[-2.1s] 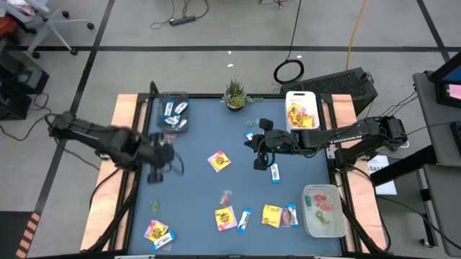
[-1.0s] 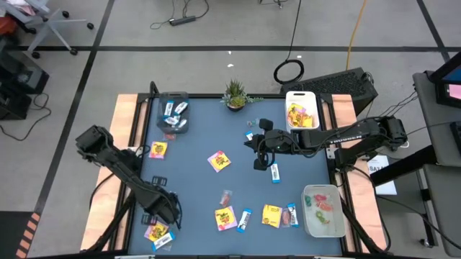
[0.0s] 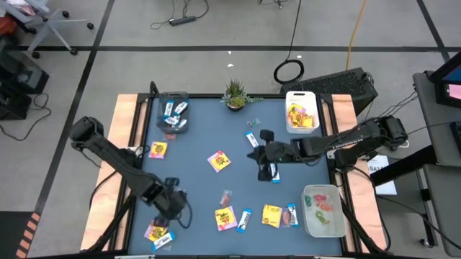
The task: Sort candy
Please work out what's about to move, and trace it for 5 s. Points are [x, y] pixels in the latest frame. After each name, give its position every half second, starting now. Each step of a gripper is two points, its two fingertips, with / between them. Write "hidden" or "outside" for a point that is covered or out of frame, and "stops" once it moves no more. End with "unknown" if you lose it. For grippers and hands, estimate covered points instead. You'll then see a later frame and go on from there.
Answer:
green wrapped gummy candy: hidden [224, 185] [230, 180] [233, 177] [233, 180] hidden hidden hidden hidden [318, 210] [318, 210]
robot's left gripper: [176, 207]/[176, 207] [222, 182]/[222, 182] [229, 177]/[229, 177] [232, 173]/[232, 173] [232, 172]/[232, 174] [229, 167]/[229, 172] [228, 167]/[229, 173] [225, 168]/[225, 173] [221, 174]/[220, 179] stops
robot's right gripper: [248, 156]/[248, 156] [242, 177]/[242, 175] [236, 186]/[236, 174] [235, 184]/[234, 176] [233, 180]/[233, 179] [259, 202]/[259, 202] [309, 213]/[309, 213] [320, 206]/[321, 204] [293, 203]/[296, 194] [249, 208]/[248, 198] [230, 199]/[229, 190]

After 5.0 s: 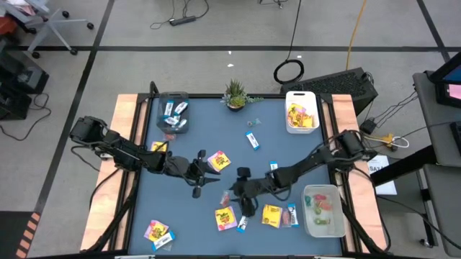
red wrapped gummy candy: [225, 198] [225, 198] [230, 201] [255, 208] hidden hidden hidden hidden hidden [322, 208] [322, 208]
blue and white candy bar: [293, 215] [293, 215] [293, 215] [293, 215] [293, 215] [293, 215] [293, 215] hidden hidden [285, 210] [264, 197]
robot's right gripper: [230, 199]/[229, 190] [226, 195]/[226, 187] [225, 197]/[225, 197] [251, 208]/[251, 208] [309, 210]/[309, 210] [327, 201]/[327, 201] [322, 189]/[327, 182] [289, 207]/[293, 199] [290, 212]/[296, 206] [291, 210]/[295, 206] [288, 201]/[288, 201]

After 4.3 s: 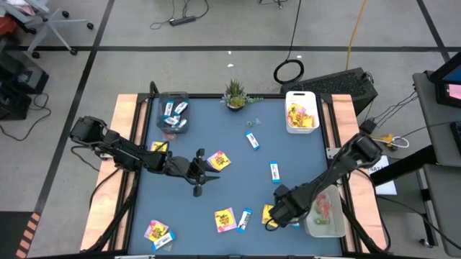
blue and white candy bar: [293, 215] [272, 202] [252, 190] [234, 187] [223, 200] [220, 195] [218, 191] [219, 189] [225, 179] [210, 145] [184, 105]
robot's left gripper: [220, 172]/[220, 178] [220, 172]/[220, 178] [221, 175]/[221, 180] [229, 182]/[227, 191] [229, 192]/[222, 203] [228, 195]/[220, 206] [228, 197]/[222, 206] [227, 199]/[225, 201] [232, 187]/[232, 189] [218, 153]/[218, 154] [185, 126]/[186, 127]
robot's right gripper: [290, 211]/[296, 205] [293, 206]/[293, 206] [261, 182]/[261, 181] [228, 177]/[228, 177] [220, 192]/[220, 192] [217, 188]/[217, 188] [216, 185]/[216, 185] [216, 186]/[216, 185] [218, 181]/[220, 173] [229, 171]/[229, 171] [232, 168]/[232, 168]

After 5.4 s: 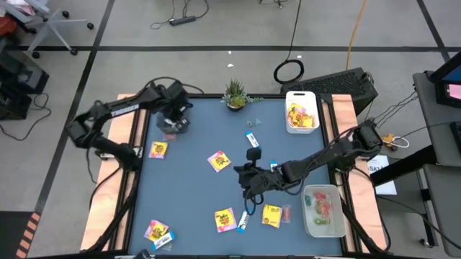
yellow and pink candy packet: [219, 160] [219, 160] [219, 160] [219, 160] [219, 160] [219, 161] [218, 161] [225, 154] [260, 131] [296, 113] [297, 113]
robot's left gripper: [177, 116]/[178, 117] [172, 115]/[174, 117] [167, 106]/[171, 110] [184, 108]/[188, 114] [201, 136]/[203, 142] [202, 140]/[203, 147] stops
robot's right gripper: [235, 167]/[235, 167] [235, 166]/[235, 166] [235, 166]/[235, 166] [236, 167]/[236, 167] [233, 167]/[233, 167] [224, 167]/[227, 159] [222, 164]/[225, 157] [224, 160]/[225, 159] [264, 132]/[265, 132] [301, 121]/[301, 121] [300, 117]/[303, 116]

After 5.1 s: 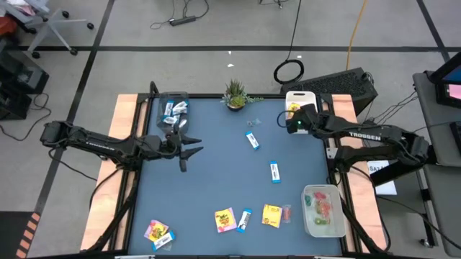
teal wrapped gummy candy: [253, 122] [253, 122] [253, 122] hidden hidden hidden hidden hidden hidden [319, 210] [319, 210]
robot's left gripper: [202, 141]/[203, 148] [203, 144]/[203, 144] [202, 144]/[203, 145] [202, 144]/[203, 145] [202, 144]/[203, 145] [202, 144]/[203, 145] [202, 144]/[203, 145] [202, 144]/[203, 145] [201, 164]/[201, 164] [184, 200]/[184, 200] [163, 231]/[163, 231]
robot's right gripper: [300, 117]/[304, 116] [274, 121]/[274, 121] [255, 124]/[260, 120] [255, 123]/[259, 119] [255, 126]/[256, 125] [266, 148]/[266, 148] [305, 186]/[305, 186] [323, 196]/[323, 196] [320, 189]/[324, 184] [282, 181]/[282, 181] [267, 178]/[267, 178]

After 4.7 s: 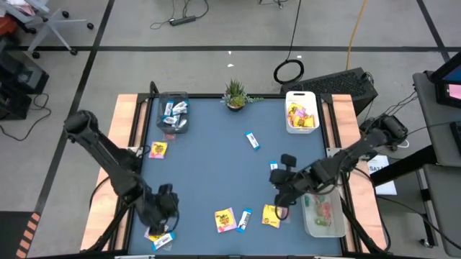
blue and white candy bar: [163, 240] hidden [164, 239] [165, 237] [167, 237] hidden hidden hidden [184, 111] stops
robot's left gripper: [177, 216]/[177, 216] [159, 236]/[159, 238] [162, 236]/[163, 247] [161, 235]/[162, 241] [162, 238]/[162, 238] [181, 220]/[181, 220] [194, 164]/[194, 164] [176, 114]/[176, 114] [179, 112]/[179, 112] [181, 108]/[184, 113] [176, 144]/[177, 150]

